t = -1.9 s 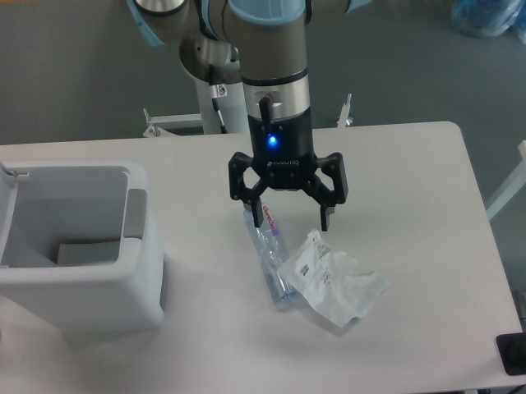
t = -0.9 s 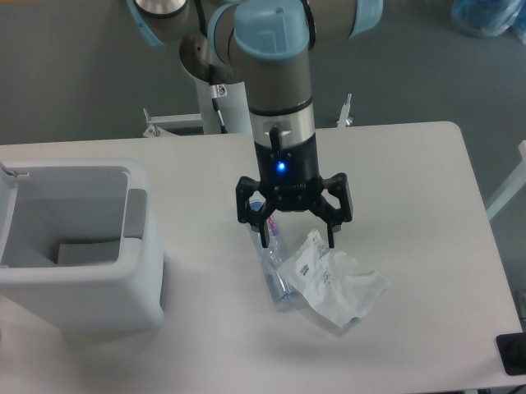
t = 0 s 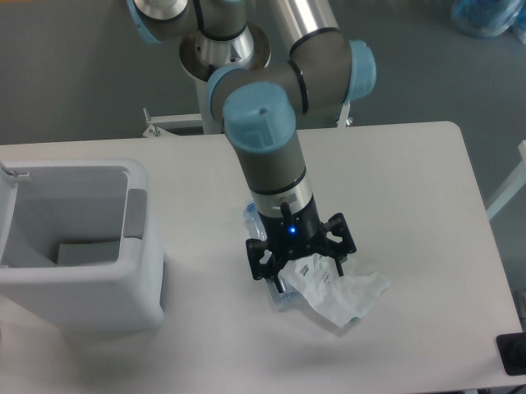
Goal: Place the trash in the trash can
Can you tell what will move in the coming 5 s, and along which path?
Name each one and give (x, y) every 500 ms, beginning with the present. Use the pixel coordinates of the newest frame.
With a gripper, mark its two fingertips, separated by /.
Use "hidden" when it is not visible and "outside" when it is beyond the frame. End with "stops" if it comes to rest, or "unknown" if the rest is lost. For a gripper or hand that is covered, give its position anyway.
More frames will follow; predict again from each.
crumpled white plastic wrapper: (334, 282) (334, 282) (334, 282) (334, 282) (334, 282) (334, 282) (341, 279) (347, 277) (352, 275) (359, 269) (354, 275)
gripper: (338, 274)/(283, 289) (330, 279)/(282, 299) (321, 281)/(277, 303) (317, 285)/(279, 311) (328, 285)/(291, 312) (337, 286)/(301, 313) (347, 288)/(319, 311) (335, 302)/(335, 302) (345, 303)/(345, 303) (368, 291)/(368, 291) (370, 289)/(370, 289)

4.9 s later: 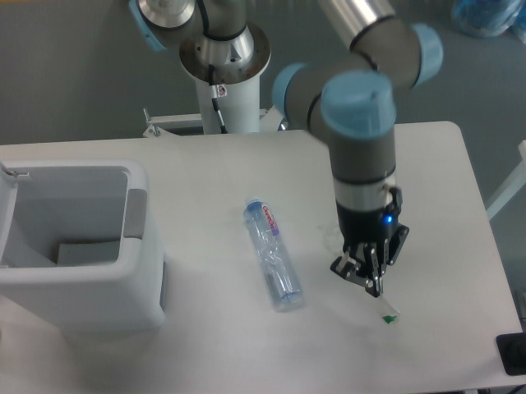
crumpled white plastic wrapper: (361, 268) (332, 301) (173, 316) (89, 257) (62, 206) (47, 198) (43, 203) (53, 221) (67, 233) (76, 238) (84, 246)
gripper: (377, 290)/(377, 290) (334, 288)/(334, 288) (147, 294)/(147, 294) (55, 218)/(55, 218) (30, 158)/(30, 158) outside outside (17, 196)/(17, 196) (37, 217)/(37, 217) (49, 227)/(49, 227) (78, 234)/(25, 202)

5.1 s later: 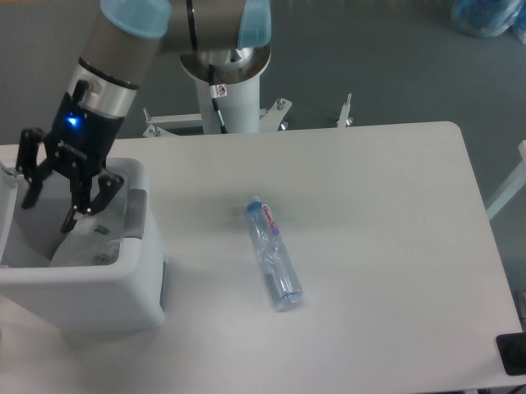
gripper: (75, 227)/(21, 195) (155, 194)/(87, 172) (291, 193)/(233, 189) (326, 228)/(280, 238) (329, 254)/(288, 270) (313, 276)/(271, 289) (312, 279)/(267, 285) (317, 278)/(273, 286) (311, 281)/(268, 288) (310, 282)/(267, 290) (308, 289)/(268, 297)

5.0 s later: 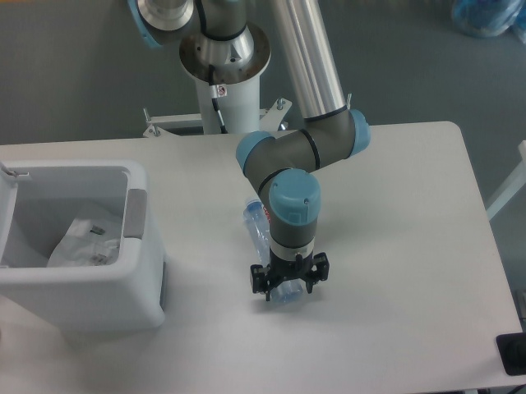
clear plastic bottle: (273, 255) (271, 254) (273, 252) (279, 243) (282, 242) (265, 242) (215, 227) (147, 218) (83, 228) (48, 240) (60, 253)
gripper: (308, 289)/(268, 297) (301, 291)/(270, 296) (302, 292)/(272, 298) (310, 279)/(277, 285) (323, 277)/(284, 284) (307, 280)/(255, 281) (249, 263)/(190, 259) (163, 252)/(103, 243) (90, 267)/(33, 253) (42, 279)/outside (49, 266)/outside

